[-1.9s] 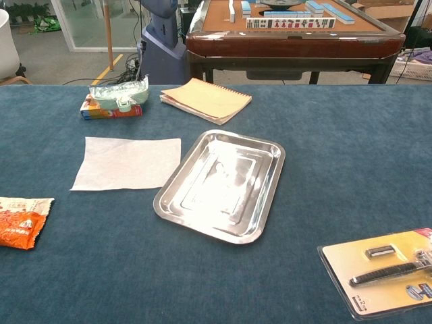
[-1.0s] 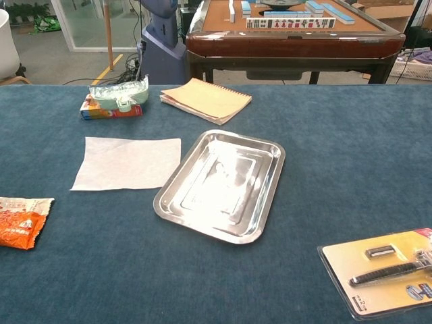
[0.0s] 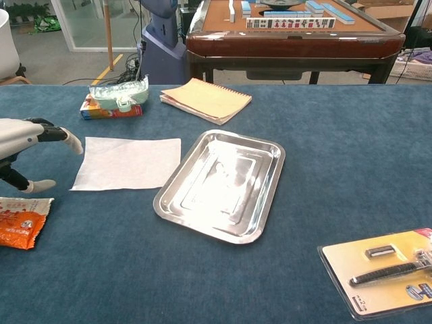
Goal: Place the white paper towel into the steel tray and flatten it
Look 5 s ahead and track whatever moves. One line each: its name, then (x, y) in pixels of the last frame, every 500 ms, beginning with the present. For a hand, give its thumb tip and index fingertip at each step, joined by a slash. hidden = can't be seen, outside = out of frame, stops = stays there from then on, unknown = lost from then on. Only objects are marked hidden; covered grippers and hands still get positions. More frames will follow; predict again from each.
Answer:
white paper towel: (127, 164) (127, 164) (127, 164) (127, 163) (128, 162) (133, 150) (151, 131) (182, 130) (206, 161) (212, 173) (197, 172)
left robot hand: (54, 183)/(80, 152) (64, 190)/(88, 160) (73, 193)/(96, 165) (81, 189)/(98, 164) (88, 179)/(94, 168) (101, 158)/(104, 151) (126, 129)/(129, 122) (152, 106)/(156, 101) (178, 151)/(181, 145) (184, 168)/(187, 162) (171, 178)/(174, 172)

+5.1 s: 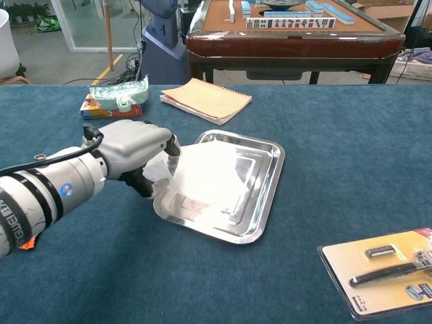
white paper towel: (193, 172) (213, 176) (217, 181) (217, 183) stops
left robot hand: (167, 181)/(171, 175) (199, 197)/(205, 190) (213, 208)/(234, 171) (203, 211)/(227, 153) (194, 189)/(197, 150) (187, 174)/(196, 154) (195, 165)/(226, 146) (212, 174)/(247, 158) (230, 182)/(264, 169) (237, 184)/(270, 172) (234, 182)/(264, 171)

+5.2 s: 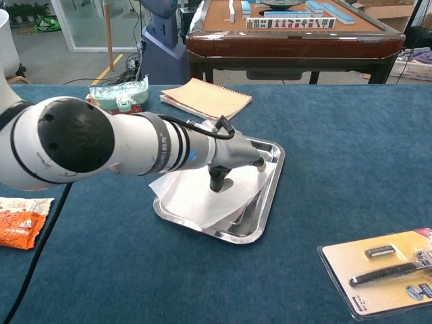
white paper towel: (213, 183) (213, 183) (213, 183) (212, 182) (212, 182) (212, 182) (212, 182) (213, 182) (217, 183) (221, 183) (224, 183)
left robot hand: (232, 182)/(261, 171) (221, 174)/(248, 162) (211, 169)/(237, 158) (204, 165)/(228, 153) (184, 160)/(211, 149) (146, 164)/(179, 153) (120, 182)/(156, 171) (122, 194)/(159, 184) (130, 199)/(167, 190) (138, 202)/(172, 192) (141, 203)/(177, 190)

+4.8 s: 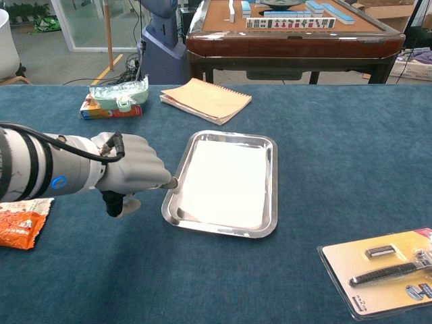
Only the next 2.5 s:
left robot hand: (140, 203)/(175, 190) (143, 202)/(180, 190) (121, 178)/(163, 150) (67, 147)/(106, 102) outside outside

